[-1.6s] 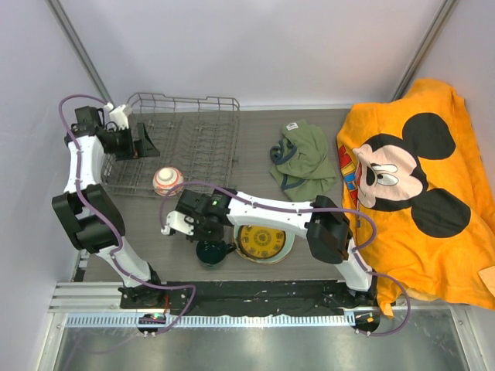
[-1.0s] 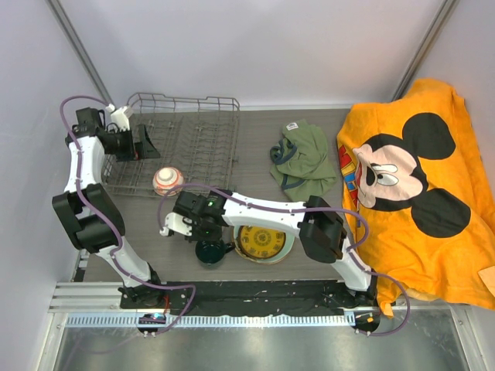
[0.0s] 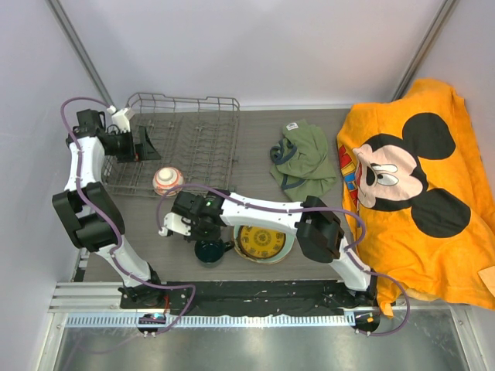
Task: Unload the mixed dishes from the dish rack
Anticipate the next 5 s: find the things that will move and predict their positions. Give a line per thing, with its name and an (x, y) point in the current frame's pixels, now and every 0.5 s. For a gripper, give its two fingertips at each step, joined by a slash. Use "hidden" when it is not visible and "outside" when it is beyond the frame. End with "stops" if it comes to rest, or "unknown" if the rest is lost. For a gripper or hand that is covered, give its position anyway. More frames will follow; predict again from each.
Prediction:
orange and white patterned bowl: (168, 182) (168, 182) (168, 182) (168, 182) (168, 182) (168, 182) (168, 182) (168, 182) (169, 182) (171, 182) (176, 175)
robot's left gripper: (141, 159)/(160, 156) (141, 159)/(160, 157) (142, 159)/(160, 156) (139, 163)/(159, 163) (152, 168)/(173, 173) (153, 172)/(175, 178) (156, 175)/(177, 181) (158, 173)/(177, 178) (160, 172)/(174, 176) (163, 173)/(175, 176) (167, 169)/(178, 172)
robot's right gripper: (211, 240)/(211, 237) (210, 241)/(210, 235) (209, 242)/(209, 235) (208, 236)/(208, 223) (211, 229)/(212, 212) (216, 227)/(217, 210) stops

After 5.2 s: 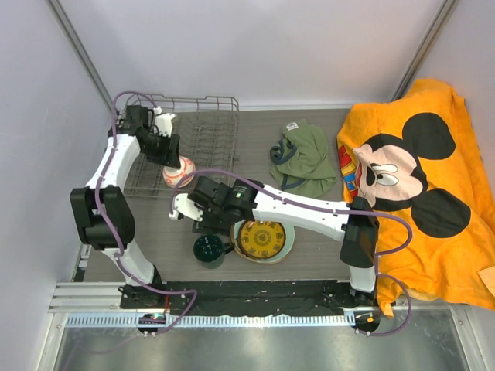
orange and white patterned bowl: (179, 172) (187, 166) (196, 160) (200, 154) stops
robot's left gripper: (169, 164)/(180, 166) (177, 159)/(188, 161) (187, 154)/(194, 153) (186, 149)/(192, 147) (186, 148)/(192, 146) (186, 149)/(192, 147) (186, 149)/(192, 147) (186, 148)/(192, 146) (187, 149)/(193, 148) (187, 152)/(193, 150) (188, 154)/(194, 153)
robot's right gripper: (218, 229)/(220, 211) (212, 203)/(216, 182) (231, 152)/(242, 136) (224, 151)/(232, 145) (215, 148)/(220, 145) (213, 148)/(217, 146) (212, 149)/(216, 149) (208, 150)/(211, 150) (205, 154)/(207, 154) (204, 157)/(205, 157) (204, 158)/(205, 158)

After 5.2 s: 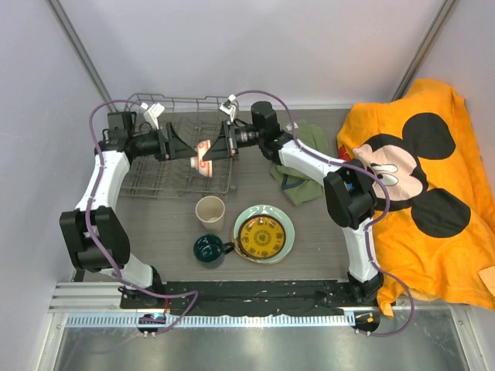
orange and white patterned bowl: (203, 158) (203, 160) (209, 157) (200, 174) hidden (204, 185) (205, 185) (205, 184) (205, 183) stops
robot's left gripper: (187, 154)/(197, 153) (180, 155)/(193, 153) (161, 136)/(180, 138) (154, 145)/(176, 145) (152, 136)/(176, 145) (169, 137)/(190, 152) (179, 148)/(197, 165) (186, 164)/(199, 179) (195, 176)/(196, 177) (196, 175)/(197, 176) (197, 168)/(198, 169)
robot's right gripper: (203, 160)/(203, 160) (203, 163)/(203, 163) (207, 163)/(207, 163) (199, 184)/(199, 183) (204, 191)/(204, 189) (202, 204)/(202, 203) (206, 205)/(207, 204) (206, 205)/(206, 204) (205, 206)/(205, 204) (204, 206)/(204, 204) (206, 208)/(207, 195)

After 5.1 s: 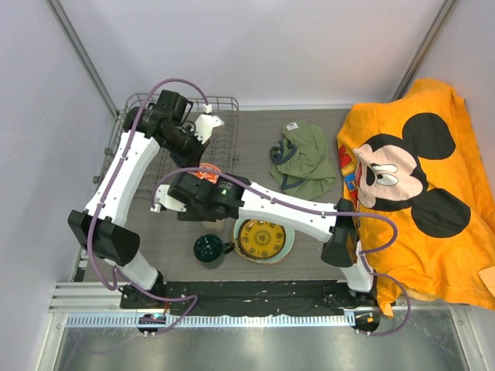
orange and white patterned bowl: (204, 179) (200, 177) (183, 187) (172, 204) (172, 222) (175, 230) stops
robot's left gripper: (198, 169)/(198, 169) (190, 164)/(191, 164) (173, 172)/(173, 172) (165, 192)/(165, 192) (164, 220)/(164, 220) (166, 221)/(166, 221) (167, 220)/(168, 220) (168, 221)/(169, 222) (163, 223)/(172, 227) (150, 198)/(172, 208) (134, 161)/(162, 166)
robot's right gripper: (206, 210)/(207, 194) (207, 210)/(209, 188) (208, 206)/(211, 183) (214, 197)/(218, 174) (217, 191)/(222, 169) (218, 190)/(224, 168) (220, 188)/(226, 167) (221, 187)/(227, 166) (223, 187)/(229, 165) (239, 161)/(250, 142) (283, 121)/(310, 106)

